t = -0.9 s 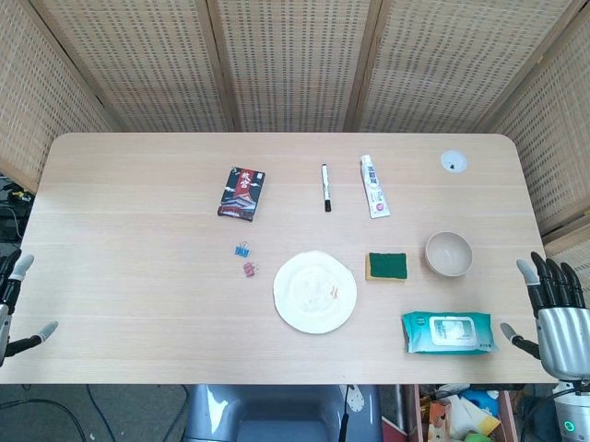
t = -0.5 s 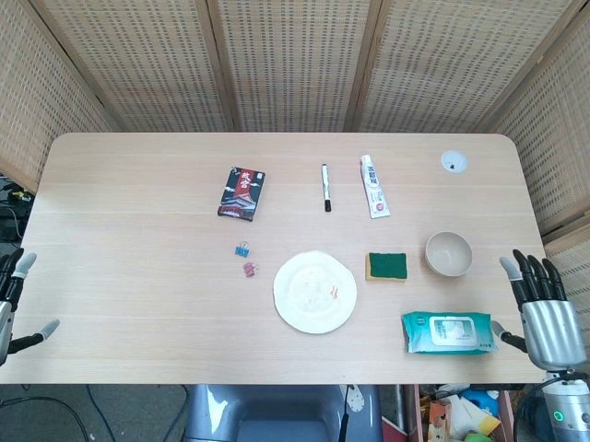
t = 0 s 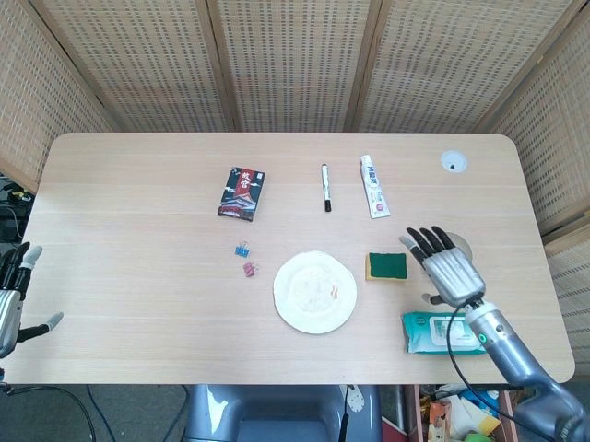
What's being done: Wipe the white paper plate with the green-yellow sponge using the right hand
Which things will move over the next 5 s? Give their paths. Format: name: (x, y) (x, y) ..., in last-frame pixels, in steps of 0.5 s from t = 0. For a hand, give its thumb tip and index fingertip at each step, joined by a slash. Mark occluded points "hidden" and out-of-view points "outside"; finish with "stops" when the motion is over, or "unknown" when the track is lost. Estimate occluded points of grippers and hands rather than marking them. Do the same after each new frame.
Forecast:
green-yellow sponge: (386, 266) (386, 266) (386, 266) (386, 266) (356, 272) (315, 296) (315, 289) (323, 289) (328, 283) (331, 287) (331, 289)
right hand: (424, 296)/(401, 238) (389, 274)/(372, 232) (383, 278)/(364, 243) (382, 278)/(367, 249) (353, 288)/(338, 255) (315, 314)/(297, 284) (315, 306)/(297, 275) (326, 306)/(307, 276) (329, 300)/(310, 271) (332, 303)/(315, 274) (332, 306)/(314, 277)

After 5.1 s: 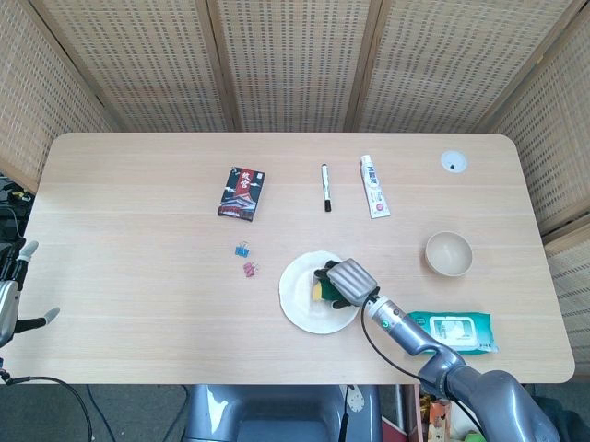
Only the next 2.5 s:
green-yellow sponge: (331, 289) (326, 285) (324, 291) (325, 275) (338, 246) (343, 245)
right hand: (332, 306)/(313, 277) (325, 301)/(309, 273) (325, 308)/(309, 278) (324, 292)/(308, 263) (338, 263)/(320, 230) (353, 264)/(329, 216)

